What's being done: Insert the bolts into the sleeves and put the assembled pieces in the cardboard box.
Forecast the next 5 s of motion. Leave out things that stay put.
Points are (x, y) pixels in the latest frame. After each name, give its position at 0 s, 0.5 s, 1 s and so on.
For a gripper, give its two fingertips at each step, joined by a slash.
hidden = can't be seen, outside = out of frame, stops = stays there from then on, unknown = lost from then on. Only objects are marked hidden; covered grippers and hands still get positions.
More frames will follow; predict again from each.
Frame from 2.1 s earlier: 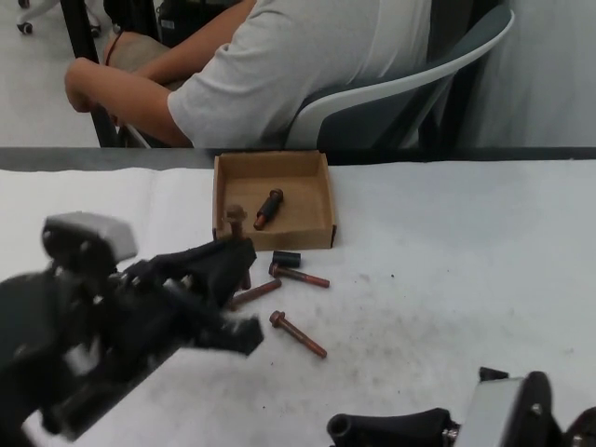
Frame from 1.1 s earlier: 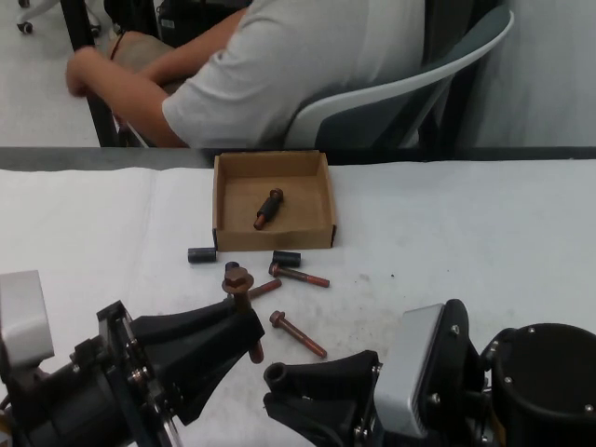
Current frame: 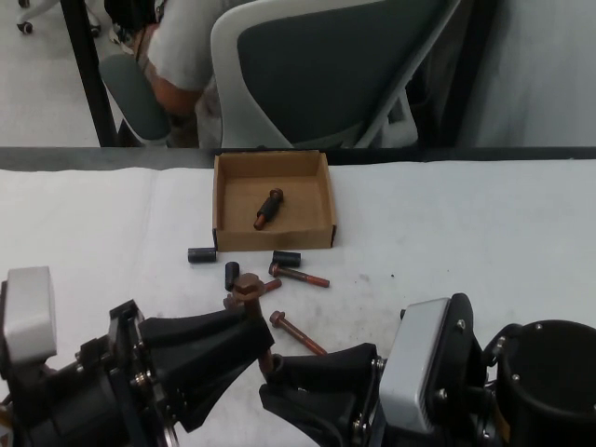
rusty bolt: (258, 326) (259, 323) (259, 320) (258, 318) (255, 320) (251, 322) (261, 339) (305, 364) (228, 389) (200, 437) (192, 439)
black sleeve: (276, 372) (273, 368) (274, 363) (275, 361) (273, 365) (272, 370) (275, 371) (275, 361) (293, 340) (295, 371) (298, 415)
left gripper: (259, 316)/(270, 337) (260, 313)/(273, 336) (261, 311)/(273, 334) (260, 309)/(273, 334) (259, 308)/(275, 336) (258, 306)/(277, 339) (251, 299)/(276, 345) (233, 287)/(262, 333) (207, 284)/(238, 326) (210, 288)/(240, 328) (202, 293)/(229, 331)
right gripper: (275, 364)/(262, 395) (275, 361)/(261, 392) (277, 356)/(262, 385) (278, 353)/(262, 382) (278, 354)/(259, 385) (278, 356)/(255, 387) (279, 354)/(253, 386) (273, 343)/(255, 372) (278, 318)/(254, 346) (284, 350)/(264, 379) (309, 404)/(296, 431)

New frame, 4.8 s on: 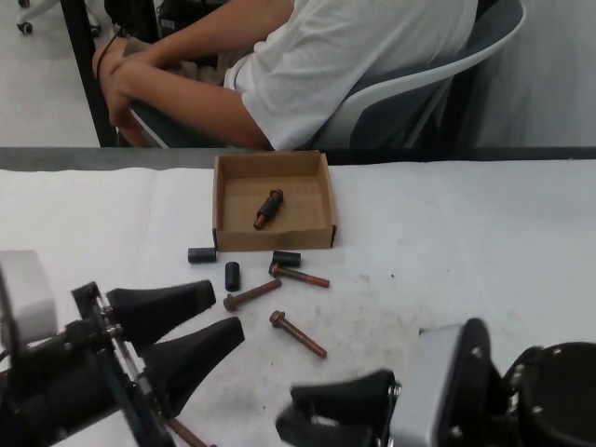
left gripper: (212, 291)/(241, 329) (185, 294)/(211, 335) (158, 297)/(181, 341) (168, 379)/(196, 408) (165, 427)/(186, 445) (183, 425)/(170, 445) (194, 419)/(170, 445) (193, 424)/(175, 445) (193, 429)/(181, 445) (201, 406)/(195, 422) (215, 364)/(215, 385)
right gripper: (292, 395)/(278, 427) (334, 419)/(322, 436) (375, 442)/(366, 445) outside outside outside outside outside outside outside outside

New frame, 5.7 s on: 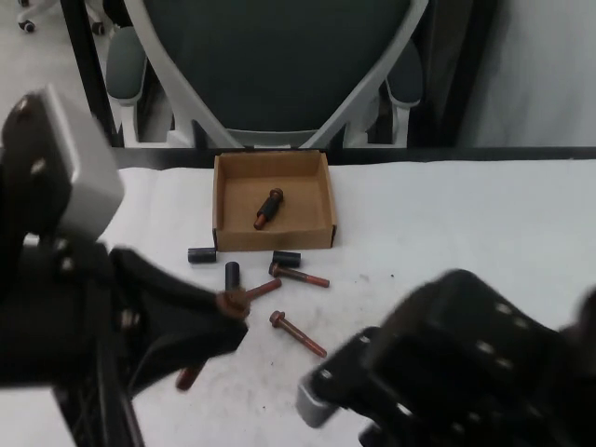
rusty bolt: (210, 341) (157, 383) (134, 417) (149, 432) (153, 434) (153, 434) (153, 434) (153, 434) (179, 407) (224, 362) (268, 318)
left gripper: (234, 305)/(244, 332) (177, 340)/(188, 369) (150, 370)/(162, 401) (162, 385)/(175, 416) (166, 386)/(178, 418) (166, 386)/(178, 418) (166, 386)/(178, 418) (166, 386)/(178, 418) (191, 363)/(203, 391) (233, 323)/(245, 346) (275, 283)/(287, 300)
right gripper: (361, 445)/(352, 445) (333, 445)/(336, 445) (317, 445)/(328, 445) (322, 445)/(339, 445) (329, 445)/(350, 445) (324, 445)/(347, 445) (324, 445)/(343, 445) (324, 445)/(336, 445) (316, 439)/(321, 444) (307, 425)/(305, 440) (297, 411)/(288, 435)

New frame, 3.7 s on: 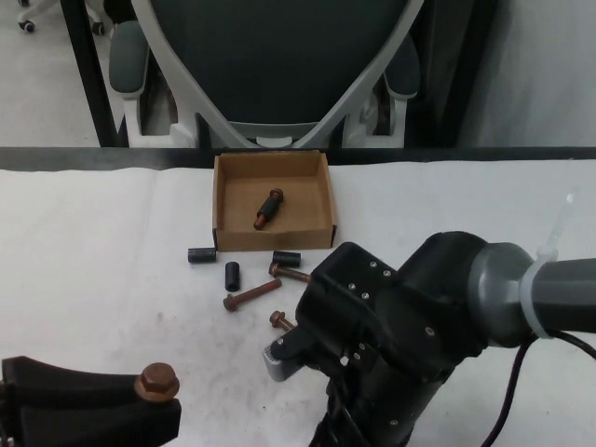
rusty bolt: (153, 434) (197, 389) (241, 345) (286, 300) (289, 305) (293, 307) (293, 302) (292, 290) (291, 276) (304, 329) (282, 271)
black sleeve: hidden hidden hidden (293, 406) (300, 391) (304, 377) (304, 364) (302, 340) (300, 310) (302, 324) (303, 283)
left gripper: (166, 386)/(178, 418) (208, 347)/(220, 373) (250, 307)/(262, 327) (292, 267)/(304, 282) (296, 271)/(308, 287) (299, 273)/(312, 289) (300, 269)/(312, 285) (297, 260)/(311, 275) (297, 250)/(311, 262) (302, 261)/(333, 288) (219, 240)/(250, 253)
right gripper: (322, 445)/(332, 445) (313, 433)/(315, 442) (303, 419)/(298, 438) (293, 405)/(281, 433) (299, 391)/(286, 418) (303, 375)/(291, 404) (304, 362)/(293, 390) (302, 340)/(290, 368) (299, 313)/(285, 340) (299, 313)/(284, 343) (329, 273)/(303, 299)

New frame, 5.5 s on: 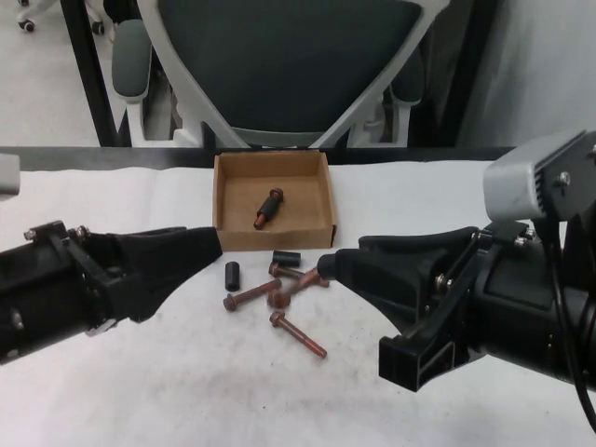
rusty bolt: (300, 285) (261, 348) (254, 361) stops
black sleeve: (339, 266) (337, 274) (348, 332) (407, 372) hidden hidden hidden hidden hidden hidden hidden
left gripper: (188, 237)/(220, 242) (201, 261)/(222, 269) (212, 277)/(232, 295) (163, 289)/(185, 313) (130, 294)/(155, 319) (111, 296)/(137, 324) (113, 298)/(138, 326) stops
right gripper: (360, 245)/(336, 264) (359, 252)/(335, 271) (363, 307)/(342, 331) (427, 349)/(405, 377) (434, 402)/(413, 416) (425, 445)/(405, 445) outside outside outside outside outside

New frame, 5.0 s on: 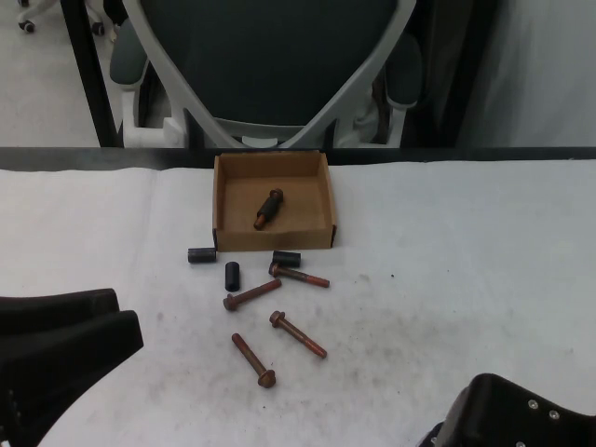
left gripper: (116, 301)/(141, 329) (116, 301)/(141, 329) (116, 301)/(141, 329) (116, 301)/(141, 329) (116, 301)/(141, 329) (116, 308)/(142, 338) (135, 353)/(159, 376) (169, 274)/(196, 307) (280, 295)/(265, 316) (315, 263)/(291, 282) (326, 210)/(304, 231)

